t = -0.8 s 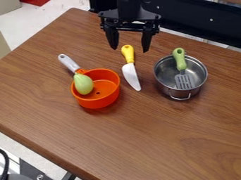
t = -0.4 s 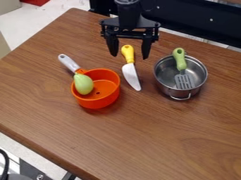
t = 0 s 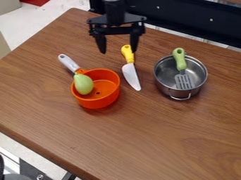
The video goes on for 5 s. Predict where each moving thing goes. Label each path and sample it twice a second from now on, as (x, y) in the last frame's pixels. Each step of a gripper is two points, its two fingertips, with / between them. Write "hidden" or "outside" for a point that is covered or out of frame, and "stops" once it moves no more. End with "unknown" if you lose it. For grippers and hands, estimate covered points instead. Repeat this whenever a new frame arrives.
orange pan with grey handle: (93, 86) (93, 86) (93, 86) (93, 86) (93, 86) (95, 84) (101, 83) (113, 87) (131, 98) (147, 111) (154, 124)
light green toy pear: (83, 84) (83, 84) (83, 84) (83, 84) (83, 84) (85, 83) (94, 80) (110, 79) (124, 91) (138, 103) (145, 120)
black robot gripper: (104, 53)/(134, 53) (89, 56)/(117, 52) (74, 59)/(100, 51) (59, 62)/(83, 50) (58, 67)/(78, 53) (62, 71)/(77, 60) (69, 75)/(79, 67) (78, 78)/(88, 70) (92, 86)/(102, 77) (104, 95)/(115, 86) (109, 106)/(120, 97)

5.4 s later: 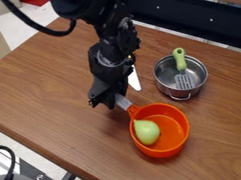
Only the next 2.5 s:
light green toy pear: (146, 132) (144, 128) (143, 127) stops
black robot gripper: (111, 109)/(122, 99) (107, 114)/(126, 97) (107, 108)/(128, 90) (105, 100)/(127, 81) (95, 80)/(117, 62) (100, 72)/(122, 56)

